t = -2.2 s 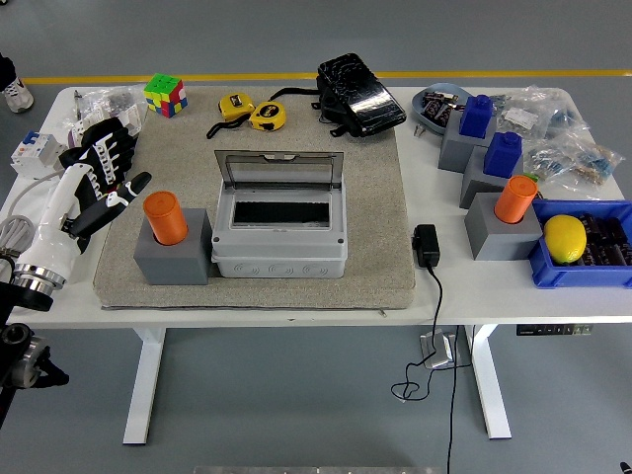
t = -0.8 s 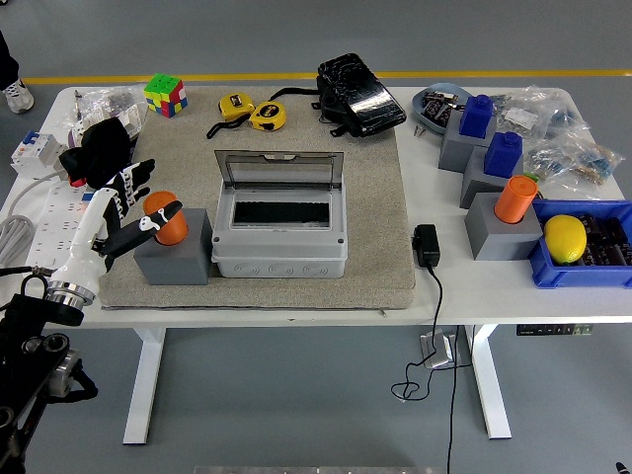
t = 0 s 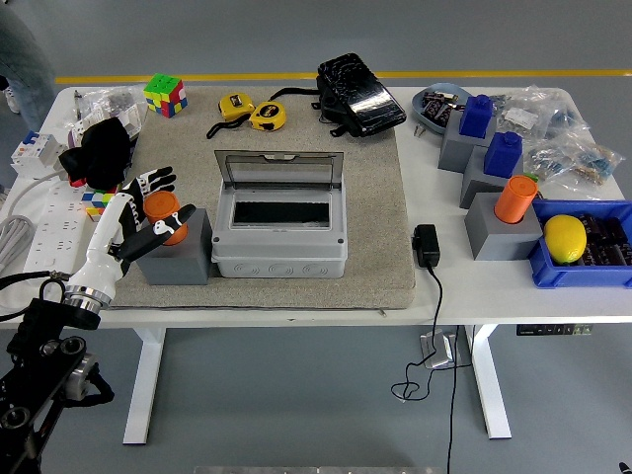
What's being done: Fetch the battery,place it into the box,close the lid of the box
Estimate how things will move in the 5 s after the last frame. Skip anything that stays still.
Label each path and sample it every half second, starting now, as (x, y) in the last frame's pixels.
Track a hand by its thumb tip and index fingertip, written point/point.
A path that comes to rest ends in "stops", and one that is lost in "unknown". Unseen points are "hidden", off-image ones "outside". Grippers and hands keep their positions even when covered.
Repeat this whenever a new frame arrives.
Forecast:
white and black robot hand: (193, 208)/(170, 170) (196, 211)/(172, 173) (204, 211)/(178, 167) (205, 212)/(175, 166) (206, 213)/(178, 168) (207, 214)/(180, 170) (209, 216)/(183, 174) (209, 218)/(185, 183) (208, 219)/(185, 190) (206, 220)/(183, 196) (206, 218)/(182, 203)
human hand on the left: outside outside (122, 48)/(118, 57) (187, 23)/(183, 30) (214, 23)/(215, 33) (205, 36)/(206, 44) (206, 44)/(205, 52) (210, 44)/(209, 51) (211, 42)/(211, 50) stops
human hand on the right: outside outside (257, 20)/(270, 26) (375, 35)/(380, 47) (358, 47)/(363, 61) (358, 29)/(362, 43) outside outside outside outside outside

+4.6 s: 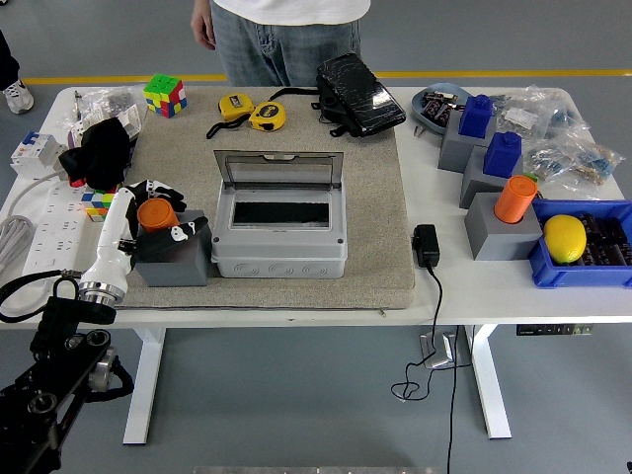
orange cylindrical battery: (162, 223) (160, 224) (158, 224) (155, 223) (153, 220) (153, 214) (151, 203) (163, 190) (199, 198) (234, 208) (258, 199)
white and black robot hand: (205, 219)/(183, 198) (207, 217)/(181, 205) (207, 215)/(180, 210) (204, 210)/(177, 209) (199, 201)/(173, 206) (199, 190)/(172, 193) (204, 182)/(175, 181) (221, 193)/(195, 175) (252, 223)/(233, 190) (282, 235)/(269, 201) (303, 225)/(290, 193)
human hand on the left: (213, 41)/(213, 49) (214, 41)/(214, 49) (214, 41)/(214, 48) (214, 42)/(213, 49) (213, 44)/(212, 51) (218, 43)/(217, 54) (216, 40)/(218, 51) (215, 27)/(218, 33) (226, 17)/(226, 25) stops
human hand on the right: outside outside outside outside outside outside outside (275, 133)/(271, 157) (275, 149)/(275, 175) stops

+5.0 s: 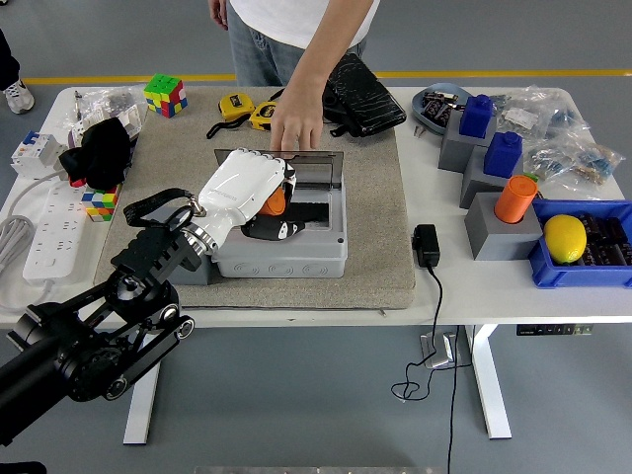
orange cylindrical battery: (258, 199) (275, 193) (291, 199) (289, 193) (287, 193) (288, 199) (289, 206) (282, 212) (274, 218) stops
grey plastic box: (280, 223) (281, 223) (299, 228) stops
white and black robot hand: (303, 225)/(290, 193) (321, 214)/(308, 182) (336, 219)/(323, 187) (334, 215)/(321, 182) (333, 215)/(320, 182) (333, 222)/(320, 189) (342, 227)/(324, 193) (356, 229)/(331, 192) (360, 223)/(341, 170) (339, 184)/(327, 122) (294, 130)/(286, 75)
human hand on the right: (275, 149)/(276, 174) (278, 148)/(278, 173) (282, 149)/(286, 175) (281, 147)/(285, 172) (281, 146)/(284, 171) (281, 147)/(284, 172) (281, 147)/(284, 172) (280, 147)/(283, 172) (280, 147)/(283, 172) (280, 147)/(281, 174) (294, 137)/(295, 162)

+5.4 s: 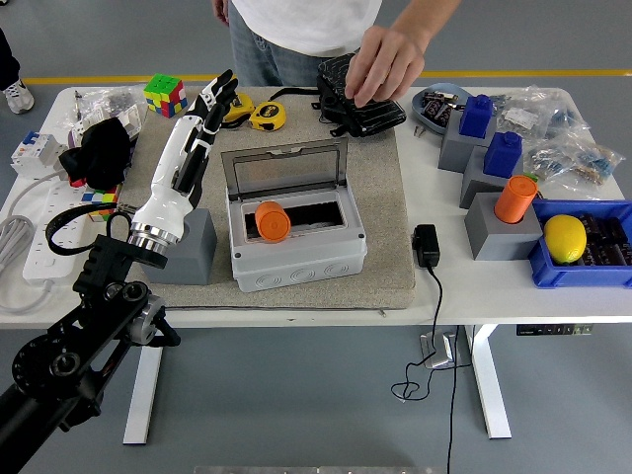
orange cylindrical battery: (273, 221) (274, 222) (285, 219) hidden hidden hidden hidden hidden hidden hidden hidden
tinted transparent box lid: (285, 169) (285, 169) (285, 169) (287, 173) (287, 174) (287, 174) (287, 174) (288, 176) (289, 181) (290, 192) (292, 205)
white and black robot hand: (225, 99)/(230, 72) (201, 108)/(209, 73) (209, 103)/(215, 72) (235, 115)/(235, 78) (259, 126)/(252, 83) (273, 131)/(262, 85) (308, 171)/(291, 124) (315, 191)/(297, 145) (323, 210)/(305, 163) (330, 238)/(313, 189) (334, 262)/(320, 209)
human hand on the left: (227, 16)/(227, 25) (238, 4)/(238, 10) (239, 5)/(239, 12) (232, 10)/(232, 17) (224, 19)/(224, 28) (218, 24)/(219, 33) stops
human hand on the right: (349, 93)/(358, 104) (295, 216)/(270, 229) (291, 209)/(295, 230) (294, 166)/(302, 189) (273, 148)/(281, 179) (273, 149)/(282, 180) (273, 148)/(282, 181) (271, 146)/(282, 179) stops

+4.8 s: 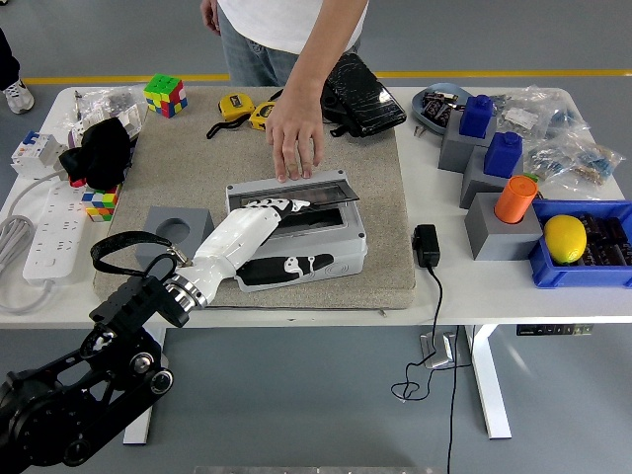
white and black robot hand: (332, 259)/(316, 206) (338, 267)/(325, 213) (310, 182)/(294, 129) (190, 101)/(181, 68) (97, 81)/(110, 62) (72, 93)/(90, 78) (66, 105)/(91, 96) (71, 111)/(99, 106) (73, 111)/(100, 106) (73, 111)/(102, 106) (68, 108)/(98, 103)
human hand on the right: (270, 142)/(281, 180) (270, 142)/(281, 180) (274, 144)/(282, 180) (315, 152)/(347, 184) (319, 180)/(360, 233) outside outside outside outside outside outside

